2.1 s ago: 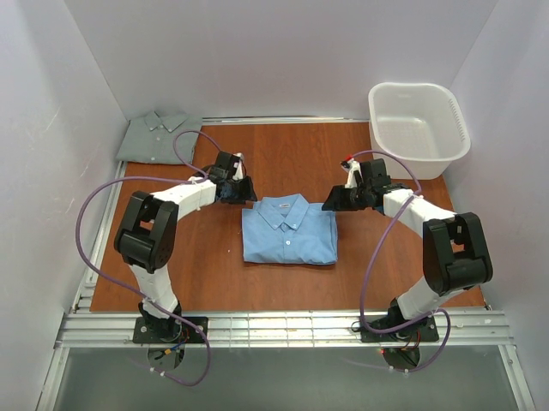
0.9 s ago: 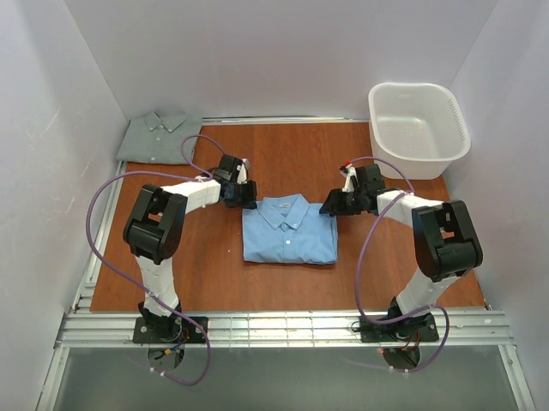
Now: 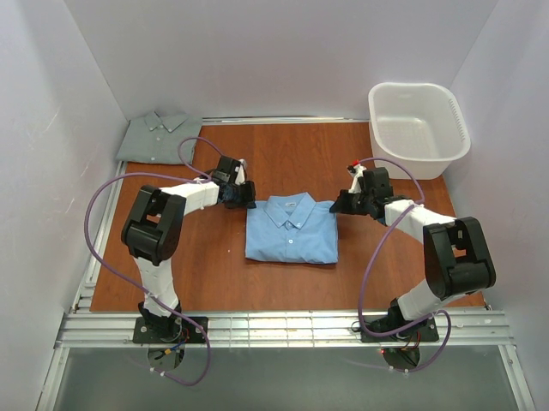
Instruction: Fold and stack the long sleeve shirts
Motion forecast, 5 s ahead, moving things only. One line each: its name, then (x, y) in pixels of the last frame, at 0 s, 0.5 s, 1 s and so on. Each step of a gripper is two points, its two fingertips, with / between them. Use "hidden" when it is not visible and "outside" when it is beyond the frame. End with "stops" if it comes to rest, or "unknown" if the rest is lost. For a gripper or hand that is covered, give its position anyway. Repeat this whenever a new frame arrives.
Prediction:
left gripper: (256, 206)/(252, 207) (254, 204)/(251, 205) (253, 202)/(250, 204) (254, 202)/(252, 204) (258, 204)/(255, 207) (262, 206)/(258, 209) (267, 206)/(262, 210) (271, 206)/(266, 212) (272, 218)/(267, 223) (267, 213)/(262, 216) (239, 160)/(231, 164)
right gripper: (329, 210)/(332, 212) (327, 205)/(329, 208) (324, 201)/(327, 203) (321, 198)/(324, 201) (316, 197)/(322, 201) (311, 195)/(318, 200) (304, 194)/(311, 198) (298, 193)/(304, 196) (283, 197)/(288, 200) (289, 192)/(297, 196) (303, 195)/(317, 198)

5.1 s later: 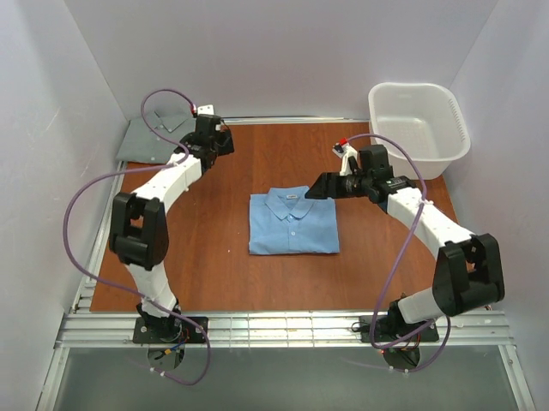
grey folded shirt: (160, 140) (160, 140) (170, 150) (192, 176) (200, 187) (206, 194) stops
left gripper: (233, 151)/(226, 154) (216, 155)/(210, 158) (212, 168)/(207, 173) (232, 197)/(224, 206) (248, 219)/(234, 230) (261, 235)/(242, 248) (265, 240)/(247, 251) (269, 245)/(252, 254) (270, 244)/(252, 256) (270, 241)/(251, 259) (269, 237)/(251, 259)
right gripper: (305, 196)/(320, 199) (310, 213)/(325, 215) (315, 224)/(329, 226) (320, 226)/(336, 229) (324, 229)/(344, 233) (327, 231)/(349, 237) (327, 234)/(348, 242) (328, 236)/(347, 248) (326, 234)/(343, 243) (325, 229)/(337, 236) (324, 225)/(334, 230)

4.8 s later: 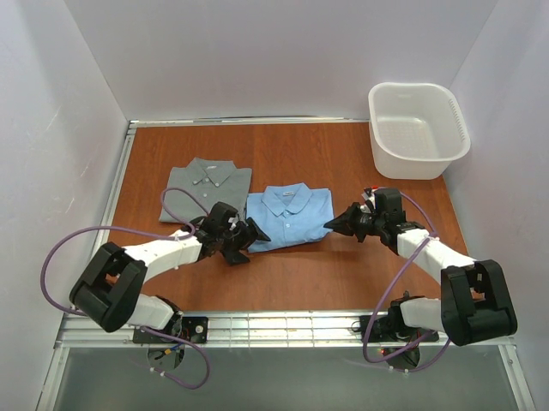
light blue folded shirt: (289, 218) (291, 217) (293, 217) (298, 224) (303, 238) (303, 238) (304, 239) (299, 226) (294, 209) (289, 193) (238, 176)
left gripper: (270, 240)/(250, 260) (268, 232)/(253, 256) (265, 225)/(256, 251) (264, 231)/(244, 251) (281, 210)/(268, 211) (280, 214)/(271, 215) (279, 219)/(275, 219) (273, 205)/(270, 206) (267, 186)/(263, 189) (260, 168)/(256, 171) (218, 154)/(214, 155)
right gripper: (323, 225)/(334, 230) (324, 224)/(333, 229) (324, 223)/(333, 228) (332, 245)/(341, 248) (340, 262)/(345, 263) (340, 262)/(345, 263) (340, 263)/(346, 264) (336, 250)/(341, 251) (330, 233)/(335, 235) (324, 217)/(329, 219) (270, 204)/(274, 205)

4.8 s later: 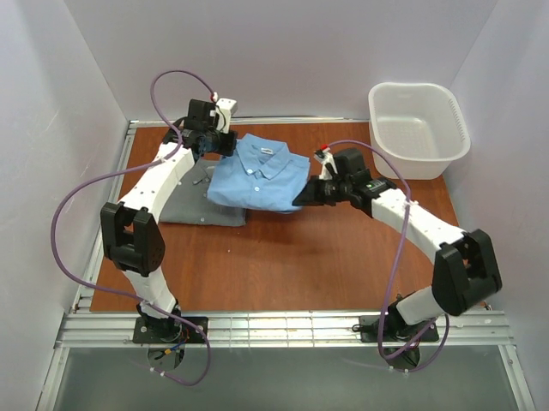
light blue folded shirt: (259, 176) (207, 176) (204, 182) (207, 188) (207, 190) stops
left gripper: (233, 154)/(229, 155) (196, 154)/(191, 155) (190, 163)/(186, 164) (195, 169)/(190, 170) (193, 162)/(182, 164) (187, 158)/(174, 162) (184, 167)/(172, 175) (186, 182)/(174, 195) (182, 184)/(169, 198) (179, 186)/(165, 201) (178, 194)/(163, 210)
right gripper: (293, 203)/(297, 205) (235, 205)/(239, 206) (232, 206)/(237, 208) (235, 212)/(240, 214) (234, 214)/(250, 216) (238, 199)/(256, 201) (237, 193)/(252, 195) (237, 213)/(249, 215) (244, 194)/(256, 198) (251, 175)/(264, 180) (254, 170)/(266, 176)

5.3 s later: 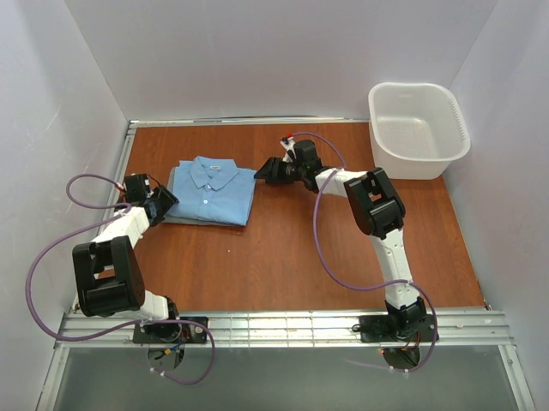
left gripper: (178, 201)/(165, 218) (177, 206)/(166, 220) (176, 212)/(167, 222) (174, 207)/(167, 216) (172, 205)/(167, 213) (170, 201)/(166, 208) (167, 196)/(165, 202) (167, 196)/(163, 202) (167, 200)/(164, 206) (166, 193)/(159, 203) (169, 190)/(161, 202)
right gripper: (254, 176)/(265, 182) (251, 175)/(261, 181) (249, 173)/(257, 179) (248, 176)/(254, 180) (248, 177)/(252, 180) (248, 177)/(252, 180) (246, 169)/(250, 172) (241, 159)/(245, 162) (240, 165)/(244, 167) (244, 173)/(251, 176) (237, 167)/(247, 170)

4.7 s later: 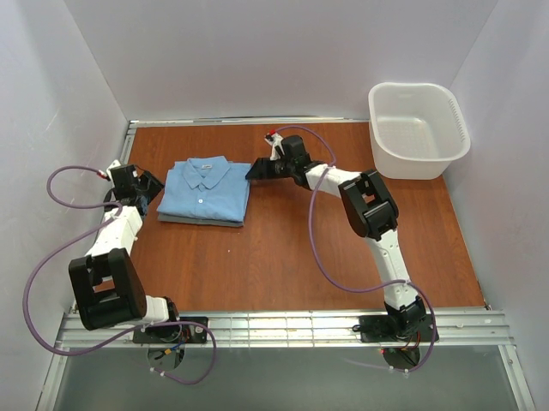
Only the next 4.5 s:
light blue folded shirt: (204, 191) (204, 191) (204, 191) (204, 191) (204, 191) (204, 189) (188, 171) (173, 149) (169, 142) (169, 142)
grey folded shirt: (204, 194) (204, 194) (204, 194) (204, 194) (204, 194) (203, 193) (187, 173) (172, 151) (168, 145) (168, 145)
left gripper: (164, 186)/(154, 199) (173, 193)/(166, 203) (171, 190)/(160, 206) (187, 199)/(179, 218) (203, 207)/(198, 230) (204, 211)/(202, 227) (189, 194)/(188, 206) (173, 170)/(172, 182) (169, 161)/(165, 182) (174, 164)/(156, 175)
right gripper: (245, 177)/(256, 179) (231, 160)/(240, 164) (244, 174)/(256, 176) (271, 197)/(284, 201) (297, 221)/(313, 226) (304, 225)/(321, 231) (308, 218)/(325, 225) (312, 214)/(329, 221) (325, 209)/(339, 219) (366, 201)/(373, 221)

